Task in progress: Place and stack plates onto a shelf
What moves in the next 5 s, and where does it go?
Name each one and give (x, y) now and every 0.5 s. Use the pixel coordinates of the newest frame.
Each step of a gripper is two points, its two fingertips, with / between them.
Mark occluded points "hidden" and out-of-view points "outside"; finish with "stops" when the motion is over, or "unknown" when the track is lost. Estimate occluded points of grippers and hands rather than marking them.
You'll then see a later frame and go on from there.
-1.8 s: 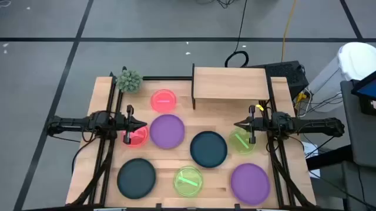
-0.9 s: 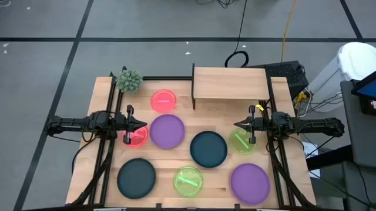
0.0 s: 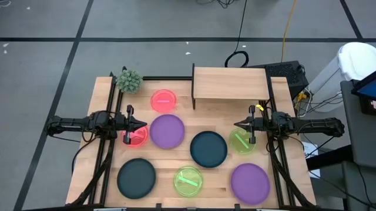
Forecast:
robot's left gripper: (147, 125)/(147, 125) (147, 125)/(147, 125) (147, 125)/(147, 125) (147, 125)/(147, 125) (147, 125)/(147, 125) (147, 125)/(147, 125) (147, 125)/(147, 125) (147, 125)/(147, 125) (144, 121)/(144, 121) (138, 112)/(138, 112) (144, 107)/(144, 107)
robot's right gripper: (233, 125)/(233, 125) (233, 125)/(233, 125) (233, 125)/(233, 125) (234, 128)/(234, 128) (232, 119)/(232, 119) (223, 113)/(223, 113) (218, 109)/(218, 109) (214, 113)/(214, 113) (215, 115)/(215, 115) stops

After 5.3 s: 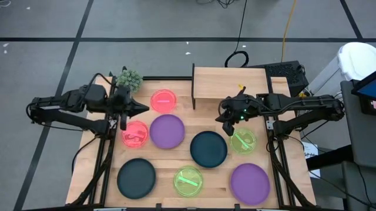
dark teal plate: (209, 149) (209, 149) (209, 149) (209, 149) (209, 149) (209, 149) (209, 149) (208, 150) (206, 150) (204, 143) (200, 133)
robot's left gripper: (150, 109)/(150, 109) (157, 114)/(157, 114) (158, 116)/(158, 116) (158, 117)/(158, 117) (158, 115)/(158, 115) stops
robot's right gripper: (215, 120)/(215, 120) (218, 128)/(218, 128) (224, 136)/(225, 136) (224, 142)/(227, 142) (225, 149)/(229, 149) (221, 152)/(226, 152) (222, 151)/(227, 151) (221, 152)/(224, 152) (221, 149)/(222, 149) (220, 145)/(220, 145) (216, 137)/(216, 137)

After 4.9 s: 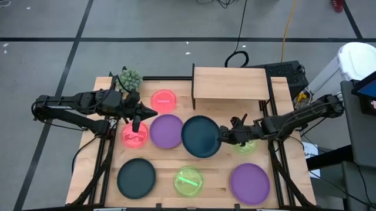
dark teal plate: (201, 137) (198, 121) (199, 103) (204, 89) (221, 79) (223, 84) (231, 83) (241, 81) (245, 79) stops
robot's right gripper: (217, 139)/(217, 139) (215, 124)/(215, 124) (216, 108)/(216, 108) (220, 96)/(220, 96) (234, 90)/(234, 91) (235, 96)/(235, 96) (242, 96)/(242, 96) (250, 96)/(250, 96) (254, 93)/(254, 93) stops

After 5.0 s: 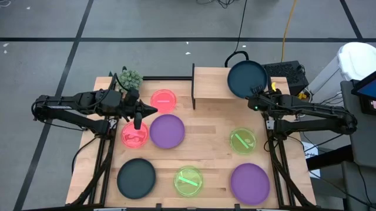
robot's left gripper: (158, 110)/(158, 110) (158, 110)/(158, 110) (158, 110)/(158, 110) (158, 110)/(158, 110) (158, 111)/(158, 111) (158, 106)/(158, 106) (158, 103)/(158, 103) stops
robot's right gripper: (255, 94)/(255, 94) (256, 94)/(256, 94) (256, 93)/(256, 94) (256, 91)/(257, 95) (252, 90)/(254, 93) (242, 71)/(242, 73) (230, 64)/(231, 64) (236, 76)/(236, 76) (242, 78)/(242, 78) (246, 85)/(246, 85) (250, 83)/(250, 83)

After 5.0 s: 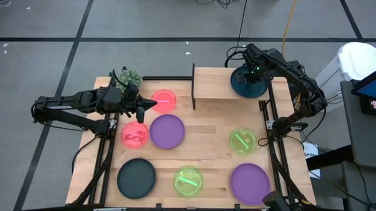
robot's left gripper: (157, 102)/(157, 102) (157, 102)/(157, 102) (153, 103)/(153, 103) (142, 110)/(142, 110) (148, 129)/(149, 130) (164, 156)/(166, 158) (166, 167)/(171, 172) (173, 172)/(182, 178) (174, 169)/(181, 174) (173, 169)/(179, 173) (177, 173)/(182, 176)
robot's right gripper: (250, 83)/(250, 83) (252, 82)/(252, 82) (250, 84)/(250, 84) (234, 97)/(234, 97) (224, 111)/(224, 111) (224, 118)/(224, 118) (224, 121)/(224, 121) stops

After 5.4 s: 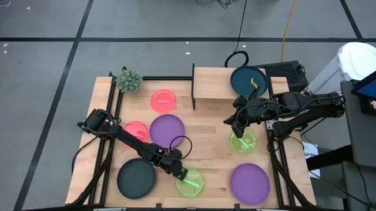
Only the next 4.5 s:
translucent green plate: (190, 182) (192, 181) (197, 174) (203, 157) (202, 132) (203, 110) (207, 95) (211, 82) (214, 72) (212, 75)
robot's left gripper: (180, 172)/(182, 174) (181, 172)/(181, 172) (186, 166)/(186, 166) (191, 148)/(191, 148) (189, 124)/(189, 124) (190, 102)/(190, 102) (188, 80)/(188, 80) (192, 67)/(192, 67) (199, 66)/(199, 66) (198, 70)/(198, 71)

